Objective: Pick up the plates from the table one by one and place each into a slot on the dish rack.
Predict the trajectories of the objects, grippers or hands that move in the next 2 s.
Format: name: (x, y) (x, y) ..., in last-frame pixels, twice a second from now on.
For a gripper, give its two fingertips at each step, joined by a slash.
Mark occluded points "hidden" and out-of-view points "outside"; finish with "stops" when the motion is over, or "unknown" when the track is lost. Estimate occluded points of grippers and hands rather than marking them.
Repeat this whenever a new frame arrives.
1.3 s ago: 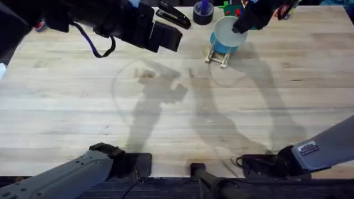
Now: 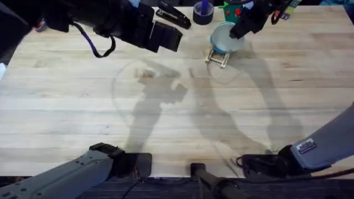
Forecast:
pale grey-green plate: (228, 38) (223, 44) stops
robot's right gripper: (231, 35)/(232, 33) (231, 36)/(232, 33) (234, 31)/(240, 23) (247, 28)/(268, 2) (246, 43)/(270, 24)

